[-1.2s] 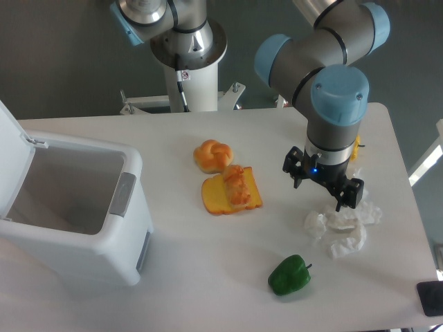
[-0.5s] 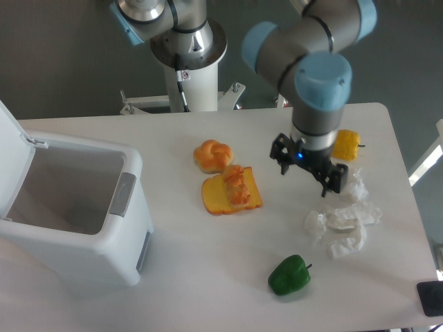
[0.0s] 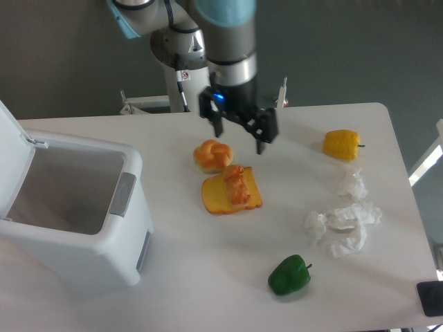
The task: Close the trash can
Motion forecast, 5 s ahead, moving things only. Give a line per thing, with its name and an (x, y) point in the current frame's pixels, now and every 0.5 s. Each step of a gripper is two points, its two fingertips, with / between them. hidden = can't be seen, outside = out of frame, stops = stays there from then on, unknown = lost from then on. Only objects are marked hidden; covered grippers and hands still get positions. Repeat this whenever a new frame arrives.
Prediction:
white trash can lid: (7, 156) (7, 156) (7, 156) (7, 156) (7, 156) (7, 156) (14, 158) (29, 167) (51, 179) (59, 182) (61, 182)
gripper: (256, 147)/(217, 132) (173, 124)/(136, 108) (110, 105)/(69, 90) (80, 101)/(33, 86) (42, 102)/outside (30, 115)/outside (60, 116)/(1, 109) (109, 136)/(51, 134) (134, 163)/(81, 164) (142, 179)/(91, 180) (154, 179)/(102, 182)

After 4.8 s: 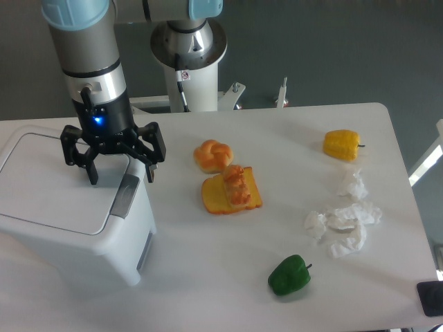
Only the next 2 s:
gripper: (149, 179)/(97, 181) (156, 180)/(104, 184) (159, 193)/(107, 197) (160, 190)/(106, 195) (254, 176)/(202, 179)

